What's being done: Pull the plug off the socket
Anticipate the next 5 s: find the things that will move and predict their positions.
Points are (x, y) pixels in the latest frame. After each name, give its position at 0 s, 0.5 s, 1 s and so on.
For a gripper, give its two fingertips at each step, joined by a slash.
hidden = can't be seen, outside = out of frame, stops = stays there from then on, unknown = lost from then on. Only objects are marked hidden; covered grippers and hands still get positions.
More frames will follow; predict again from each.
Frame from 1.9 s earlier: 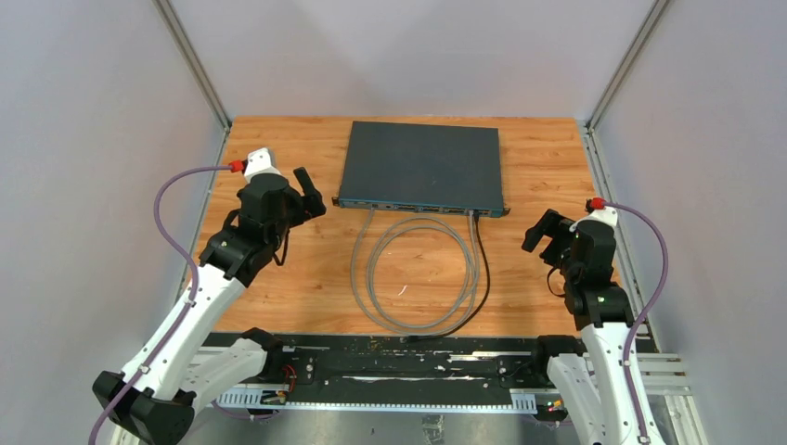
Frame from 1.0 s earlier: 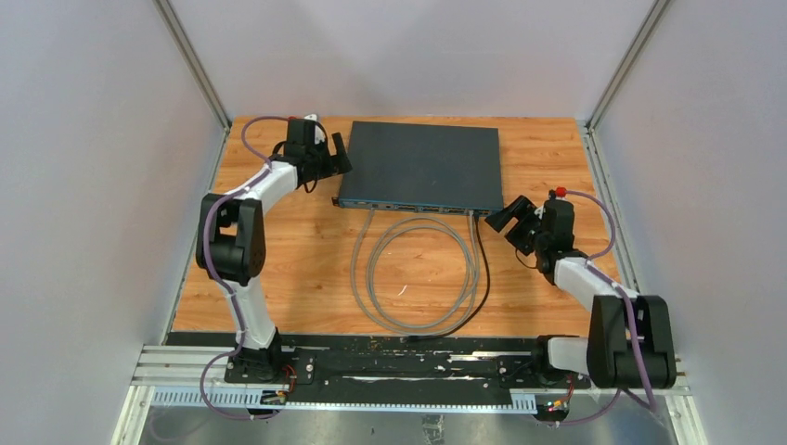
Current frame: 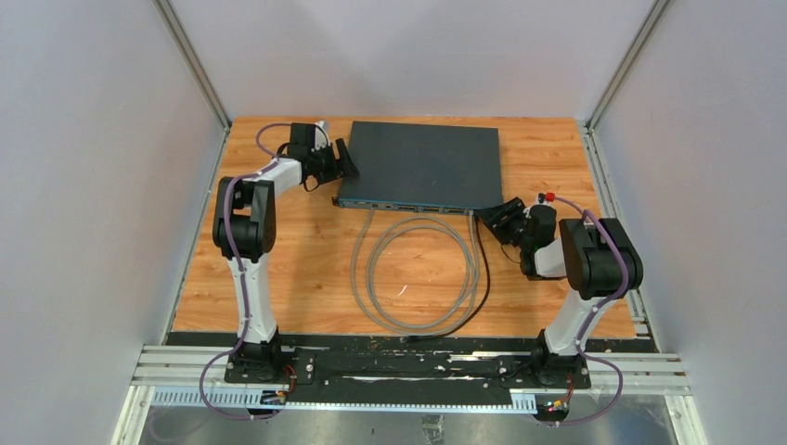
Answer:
short black cable: (469, 296) (469, 296) (469, 296) (465, 297) (461, 299) (459, 296) (495, 255) (530, 192) (573, 124) (575, 133) (553, 182)
robot's right gripper: (477, 210)/(484, 220) (478, 210)/(483, 218) (478, 210)/(481, 217) (476, 211)/(477, 213) (476, 216)/(478, 218) (478, 220)/(479, 222) (518, 150)/(520, 151) (571, 83)/(574, 84) (633, 30)/(637, 32) (609, 71)/(612, 72) (585, 150)/(587, 151)

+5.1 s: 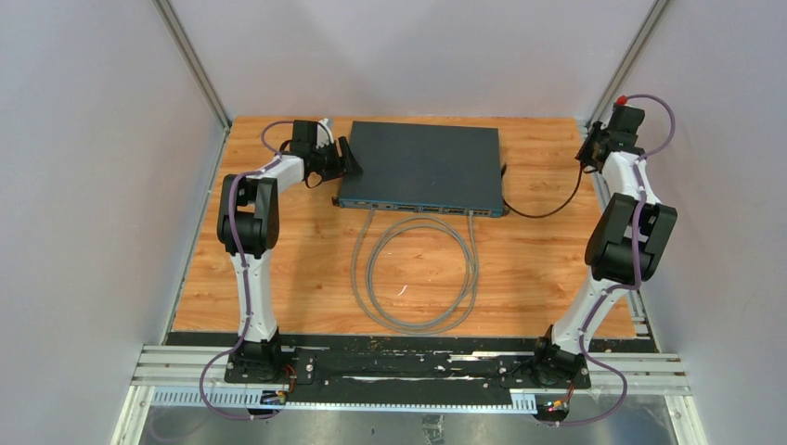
robot's right gripper: (580, 155)/(588, 159) (573, 161)/(605, 176) (512, 189)/(537, 205) (478, 210)/(494, 223) (473, 214)/(483, 224) (473, 210)/(478, 217) (472, 211)/(477, 218) (472, 210)/(475, 216) (471, 210)/(474, 215) (471, 211)/(471, 211) (471, 221)/(471, 222)

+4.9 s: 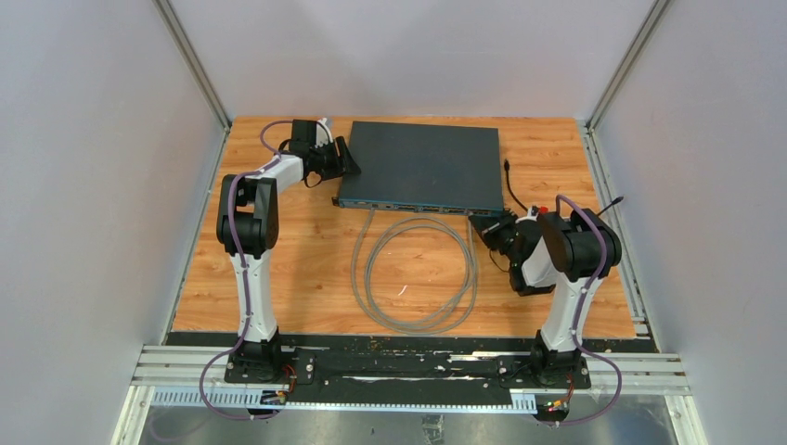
coiled grey cable: (416, 274) (416, 276) (416, 277) (416, 277) (414, 277) (406, 277) (400, 277) (414, 263) (470, 229) (505, 212) (491, 231)
robot's left gripper: (345, 175)/(359, 170) (344, 175)/(359, 170) (325, 177)/(351, 171) (288, 198)/(320, 186) (289, 244)/(319, 229) (287, 247)/(319, 233) (287, 247)/(318, 233) (288, 246)/(319, 232) (293, 244)/(323, 231) (328, 241)/(356, 232) (394, 248)/(418, 243)
robot's right gripper: (471, 217)/(471, 218) (468, 224)/(470, 227) (474, 220)/(500, 233) (469, 256)/(501, 254) (446, 249)/(476, 242) (438, 237)/(450, 233) (446, 245)/(447, 245) (484, 208)/(484, 207) (590, 145)/(592, 145) (663, 111)/(665, 111) (586, 140)/(587, 140)

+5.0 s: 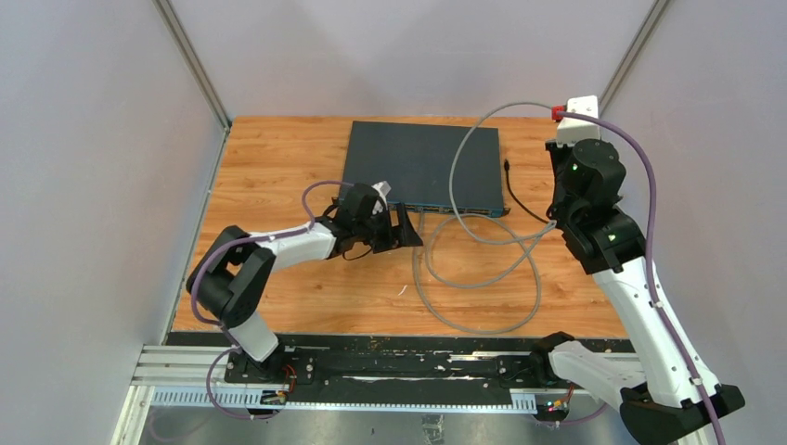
coiled grey cable: (489, 232) (485, 242) (489, 249) (506, 211) (545, 171) (553, 181) (532, 197) stops
robot's left gripper: (398, 247)/(422, 241) (427, 258)/(441, 255) (442, 245)/(442, 245) (462, 196)/(463, 196) (502, 149)/(503, 148) (519, 161)/(520, 161) (492, 178)/(521, 177) (459, 157)/(494, 161) (354, 178)/(387, 173) (327, 187)/(359, 180) (320, 200)/(352, 193)
robot's right gripper: (583, 143)/(584, 143) (561, 162)/(562, 162) (543, 193)/(544, 193) (580, 179)/(581, 179) (609, 159)/(610, 160) (589, 178)/(590, 179) (579, 180)/(579, 181) (594, 181)/(594, 181) (601, 167)/(620, 178) (504, 185)/(534, 181) (468, 238)/(479, 229)

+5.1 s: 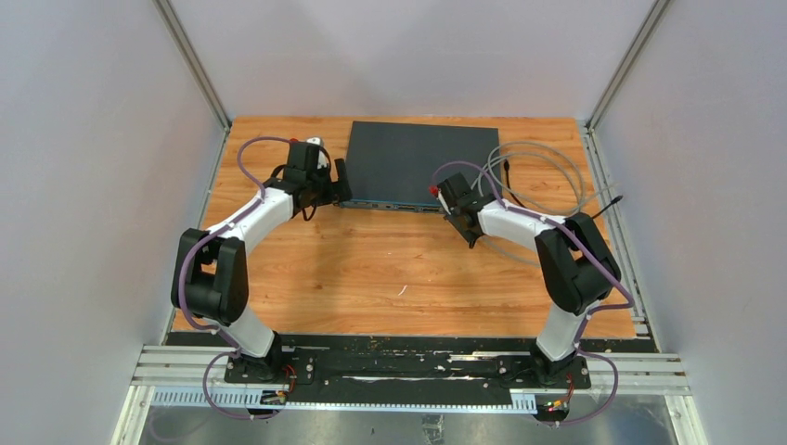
dark network switch: (422, 168) (422, 168) (422, 168) (422, 168) (422, 168) (422, 168) (422, 168) (422, 168) (422, 168) (417, 176) (408, 191)
coiled grey cable: (534, 198) (548, 188) (556, 183) stops
robot's left gripper: (318, 199)/(350, 193) (316, 200)/(348, 193) (316, 198)/(347, 192) (319, 179)/(350, 173) (325, 177)/(355, 171) (325, 179)/(355, 174) (328, 182)/(357, 178) (334, 180)/(362, 176) (342, 186)/(368, 181) (341, 198)/(368, 193) (330, 221)/(358, 216)
robot's right gripper: (478, 232)/(480, 231) (509, 196)/(510, 196) (505, 196)/(519, 189) (491, 186)/(514, 177) (479, 208)/(504, 210) (480, 205)/(505, 208) (481, 200)/(506, 202) (479, 193)/(504, 195) (476, 182)/(500, 185) (474, 186)/(497, 188) (463, 205)/(485, 205)

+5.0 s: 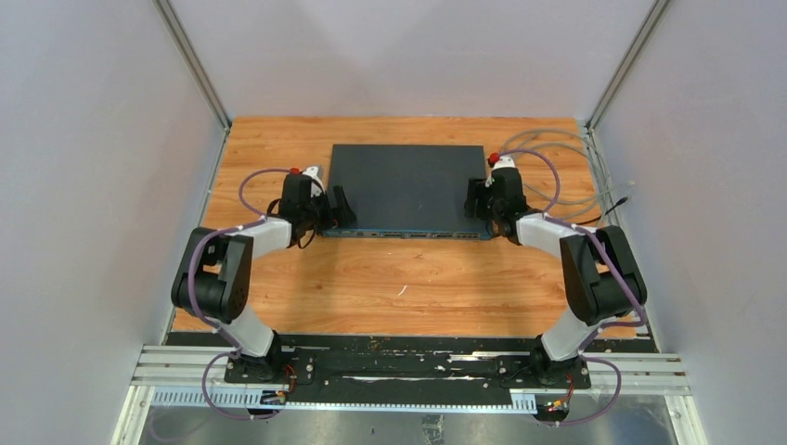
dark network switch: (407, 192) (398, 214) (388, 224) (384, 230) stops
robot's left gripper: (329, 224)/(357, 218) (322, 253)/(351, 246) (311, 271)/(341, 262) (296, 267)/(329, 256) (283, 255)/(316, 240) (295, 260)/(323, 244) (301, 266)/(325, 250) stops
robot's right gripper: (463, 208)/(485, 208) (458, 222)/(480, 222) (448, 228)/(471, 225) (439, 242)/(471, 236) (425, 269)/(456, 256) (415, 288)/(440, 280) (409, 281)/(430, 277) (410, 274)/(426, 272) stops

